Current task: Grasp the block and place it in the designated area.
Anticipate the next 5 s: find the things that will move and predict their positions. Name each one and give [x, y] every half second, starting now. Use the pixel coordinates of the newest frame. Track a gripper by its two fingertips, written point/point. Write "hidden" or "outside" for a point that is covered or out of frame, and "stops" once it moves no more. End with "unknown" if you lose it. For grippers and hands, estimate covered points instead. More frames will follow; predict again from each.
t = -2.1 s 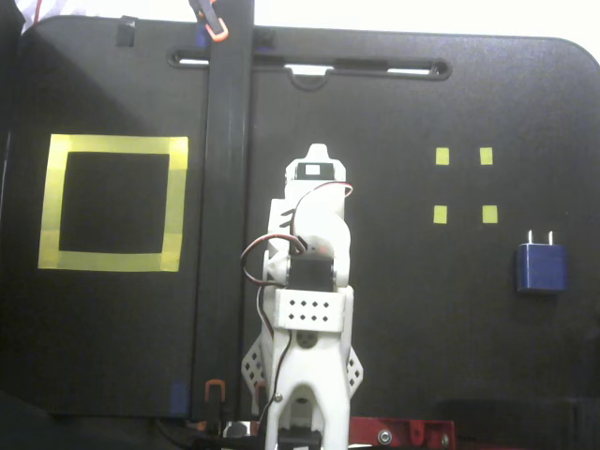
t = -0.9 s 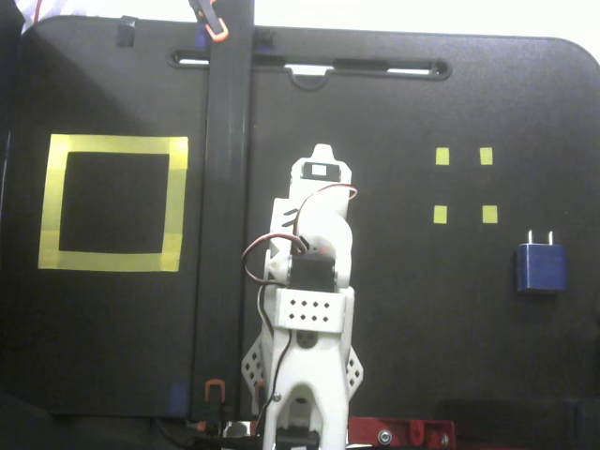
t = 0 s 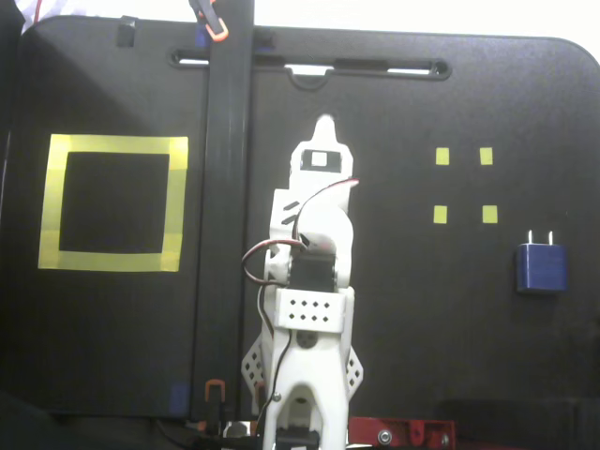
gripper: [325, 122]/[325, 122] [329, 63]/[329, 63] [339, 56]/[339, 56] [479, 111]/[479, 111] [563, 212]/[563, 212] [558, 218]/[558, 218] [556, 214]/[556, 214] [547, 240]/[548, 240] [571, 257]/[571, 257] [568, 260]/[568, 260] [569, 262]/[569, 262]

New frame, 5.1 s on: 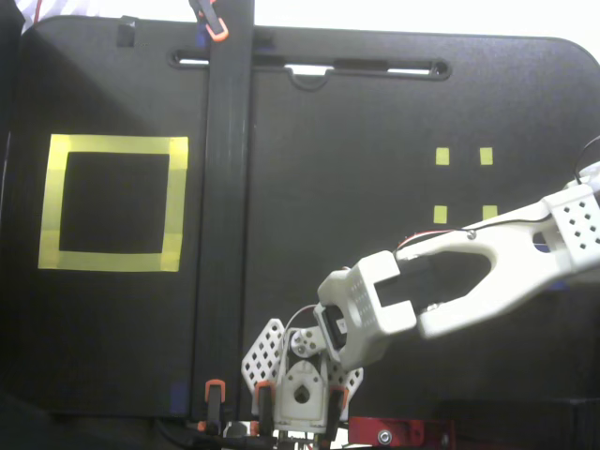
gripper: [570, 263]/[570, 263] [587, 251]/[587, 251] [579, 247]/[579, 247] [584, 248]/[530, 242] [598, 249]/[511, 244] [592, 260]/[508, 254] [586, 267]/[506, 261] [574, 272]/[497, 266] [573, 273]/[522, 269] stops

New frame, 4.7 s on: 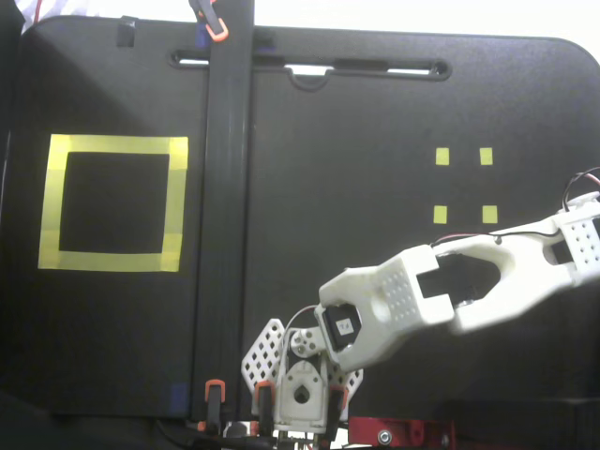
blue plug charger block: hidden hidden hidden hidden hidden hidden hidden hidden [180, 108] [132, 150] [117, 162]
gripper: [570, 274]/[524, 271] [566, 267]/[520, 262] [576, 241]/[527, 234] [571, 233]/[521, 226] [550, 203]/[501, 192] [471, 132]/[425, 119] [380, 90]/[334, 78] [288, 82]/[242, 71] [206, 113]/[160, 105] [161, 151]/[114, 144] [147, 168]/[100, 163]

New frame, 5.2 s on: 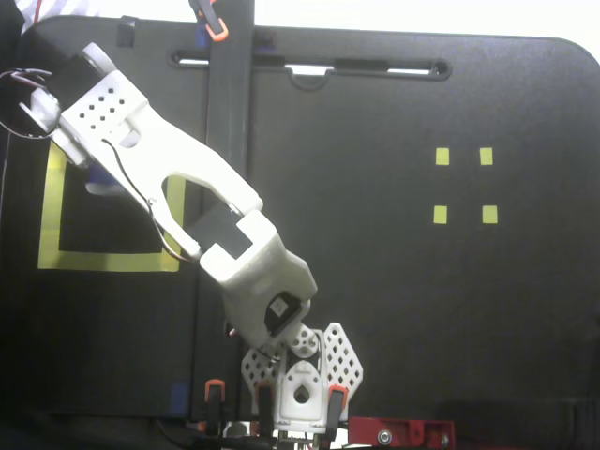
blue plug charger block: [112, 167] [110, 178] [114, 187] [116, 192] stops
gripper: [143, 166]/[95, 161] [136, 175]/[92, 171] [141, 192]/[99, 189] [142, 192]/[100, 190] [140, 193]/[59, 191] [141, 187]/[58, 185] [140, 166]/[45, 159] [143, 163]/[51, 156] [145, 160]/[144, 160] [137, 152]/[137, 152] [141, 153]/[141, 153]

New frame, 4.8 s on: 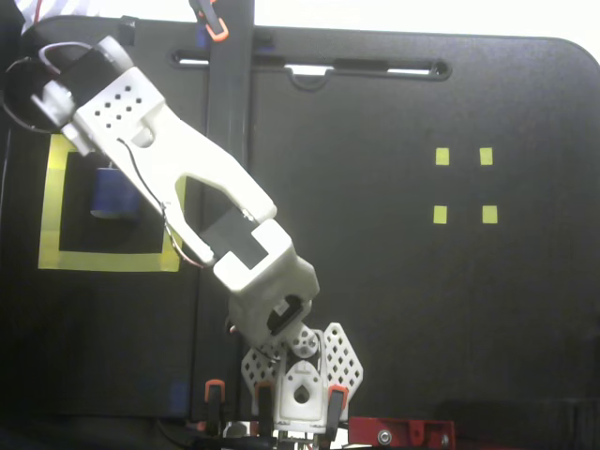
gripper: [138, 156]/[138, 156] [158, 140]/[158, 140] [268, 94]/[268, 94] [324, 92]/[324, 92] [324, 67]/[324, 67] [325, 57]/[325, 57] [328, 60]/[328, 60] [325, 95]/[325, 95] [320, 147]/[320, 147] stops

